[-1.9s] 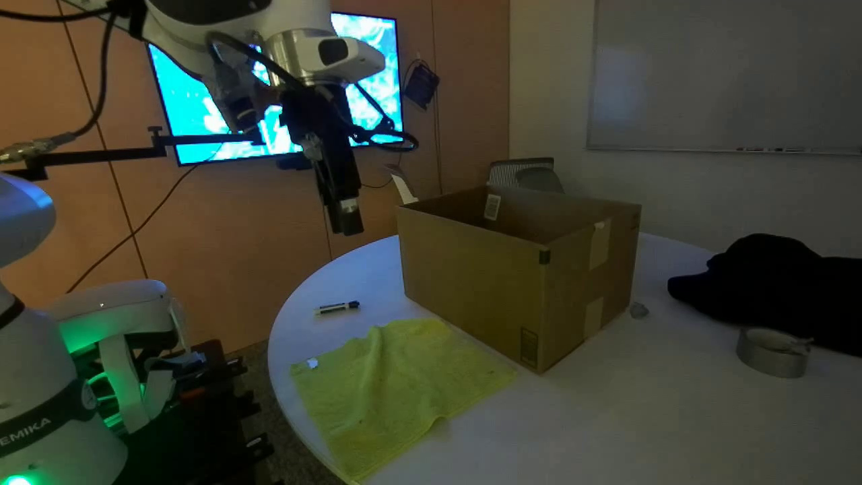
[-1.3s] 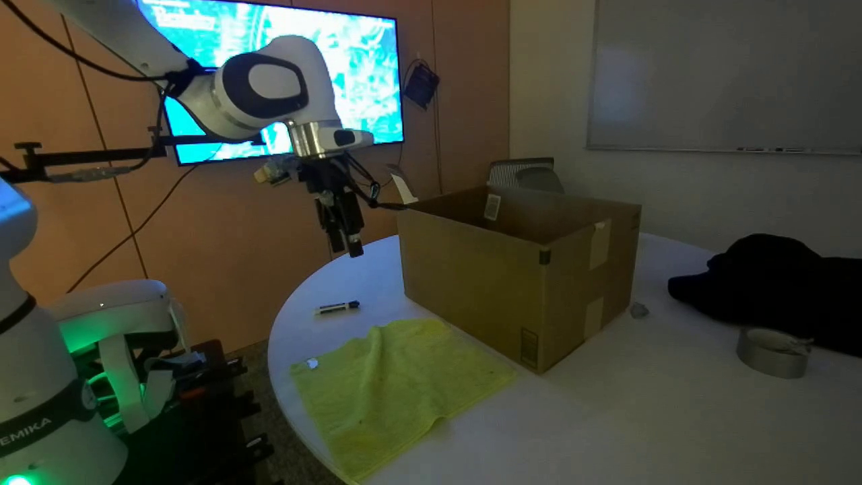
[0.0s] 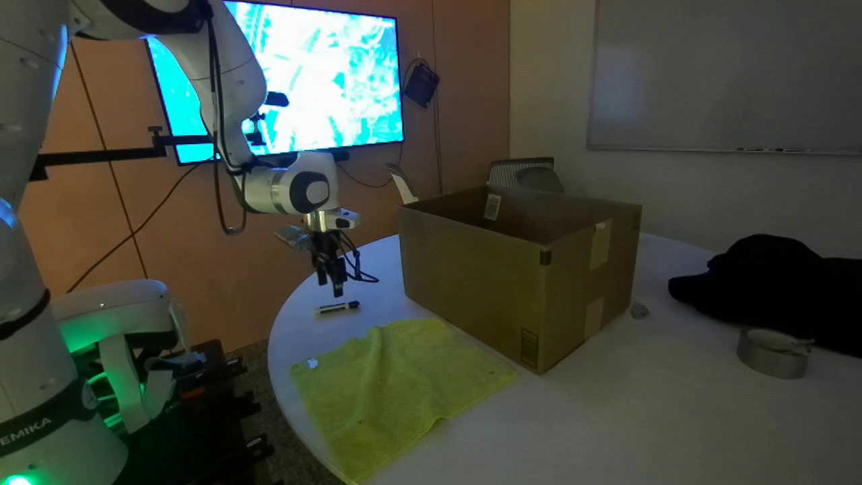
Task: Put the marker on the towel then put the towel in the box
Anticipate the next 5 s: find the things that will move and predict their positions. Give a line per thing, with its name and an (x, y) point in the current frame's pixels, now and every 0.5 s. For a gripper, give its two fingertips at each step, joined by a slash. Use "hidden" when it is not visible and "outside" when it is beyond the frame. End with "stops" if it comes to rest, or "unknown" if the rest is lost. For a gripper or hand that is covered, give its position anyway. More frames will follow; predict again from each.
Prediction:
black and white marker: (337, 309) (337, 309) (337, 309) (337, 308) (342, 301) (348, 295) (359, 295) (387, 317) (393, 345) (395, 365) (395, 365)
gripper: (339, 296)/(324, 285) (334, 299)/(319, 287) (341, 313)/(324, 302) (343, 315)/(331, 308) (339, 312)/(337, 311) (345, 308)/(341, 307) (367, 306)/(365, 305) (395, 333)/(393, 332) (398, 363)/(395, 361) (400, 369)/(392, 364) (394, 357)/(379, 347)

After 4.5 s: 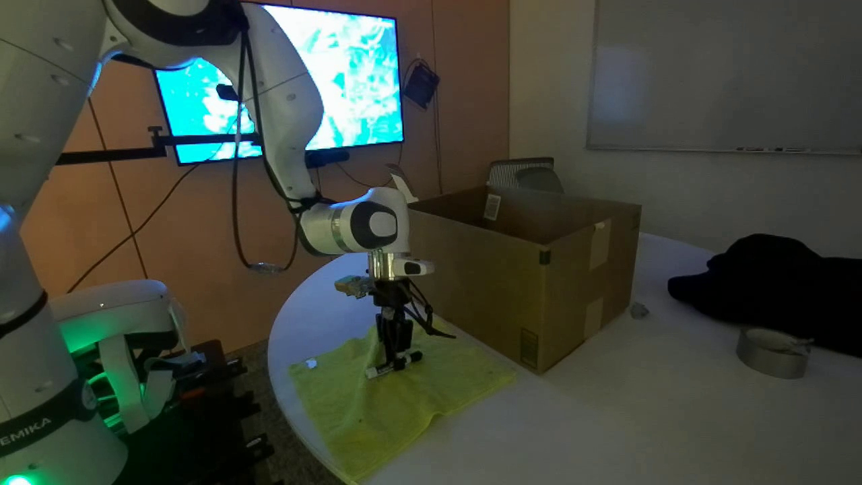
yellow towel: (392, 388) (392, 388) (392, 388) (392, 388) (392, 388) (392, 388) (394, 386) (397, 386) (403, 388) (407, 395) (408, 399)
gripper: (400, 369)/(393, 365) (395, 358)/(381, 348) (361, 357)/(345, 345) (330, 360)/(310, 349) (328, 367)/(306, 357) (326, 370)/(310, 363) (328, 368)/(325, 367) (359, 358)/(356, 356) (381, 373)/(380, 370) (392, 398)/(392, 395) (384, 405)/(388, 388)

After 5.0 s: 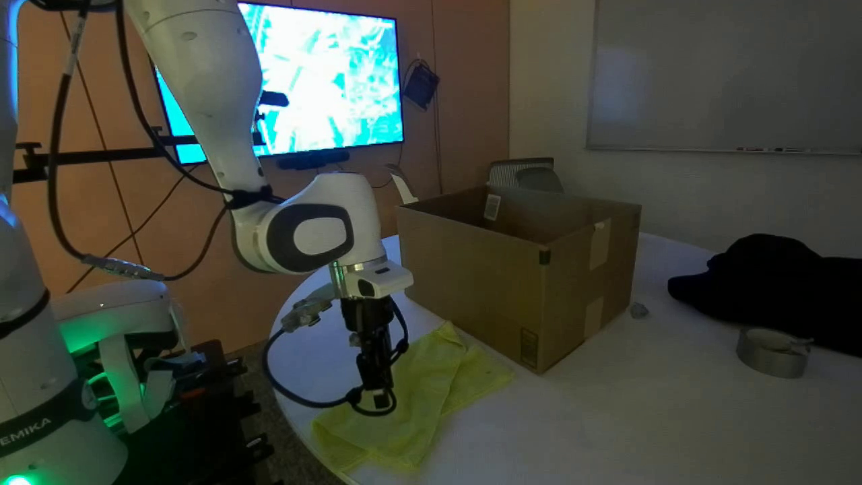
gripper: (384, 405)/(388, 388) (379, 397)/(381, 369) (367, 406)/(352, 382) (388, 404)/(354, 390) (395, 397)/(349, 395) (385, 407)/(338, 405) (379, 422)/(332, 417) (358, 431)/(317, 418) (349, 442)/(317, 426) (337, 441)/(326, 434) (343, 416)/(338, 413)

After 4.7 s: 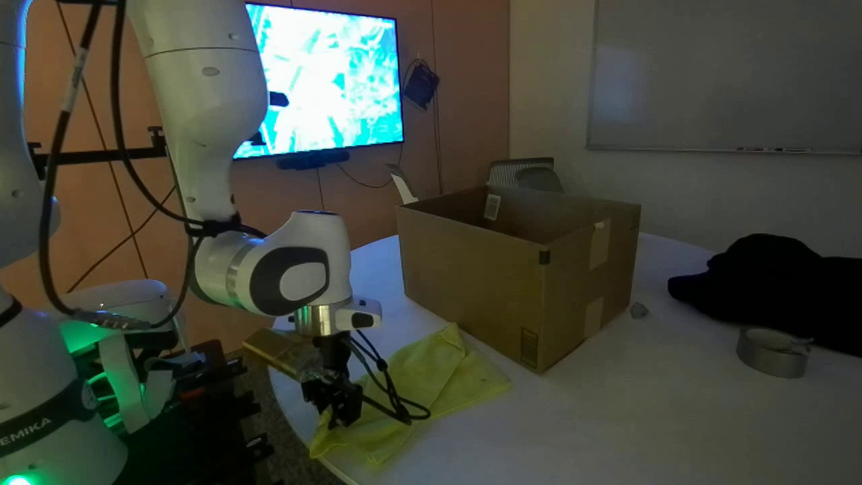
yellow towel: (408, 395) (419, 384) (431, 371) (439, 361) (440, 356) (440, 354) (439, 353) (440, 355) (440, 356) stops
gripper: (335, 431)/(330, 428) (355, 394)/(349, 392) (378, 351)/(373, 351) (401, 324)/(395, 325) (420, 318)/(416, 318) (429, 322)/(425, 320) (431, 325)/(422, 318) (416, 311)/(402, 304) (406, 325)/(379, 321) (432, 340)/(394, 343) (442, 351)/(403, 349)

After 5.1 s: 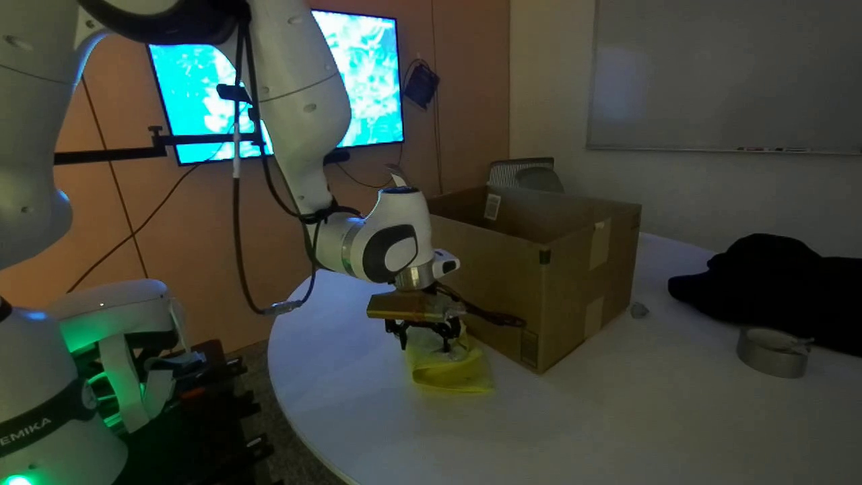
yellow towel: (447, 360) (454, 360) (443, 361) (431, 363) (436, 304) (448, 234) (465, 186) (479, 198) (492, 221) hidden hidden
gripper: (446, 350)/(406, 348) (445, 353)/(419, 352) (434, 347)/(427, 347) (416, 348)/(411, 347) (424, 300)/(419, 299) (442, 198)/(438, 198) (457, 156)/(454, 157) (473, 183)/(469, 183) (488, 207)/(484, 207) (504, 203)/(484, 205) (491, 190)/(464, 194)

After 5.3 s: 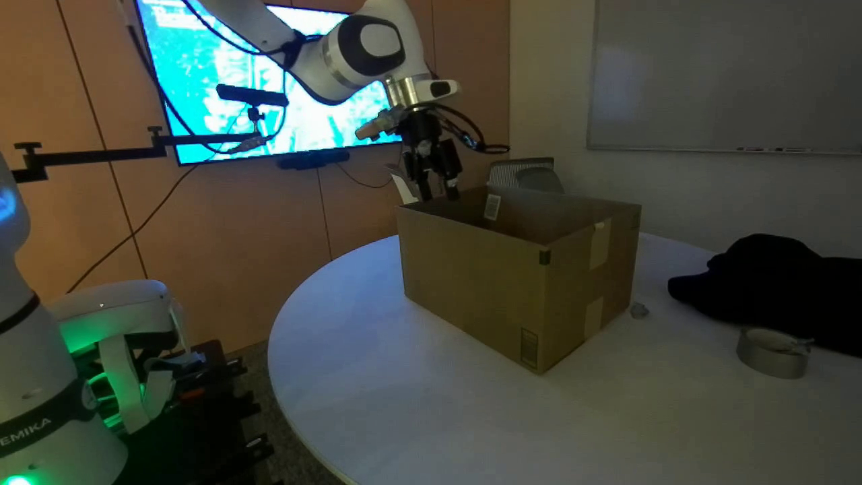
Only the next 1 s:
gripper: (454, 200)/(429, 201) (371, 236)/(354, 233) unknown

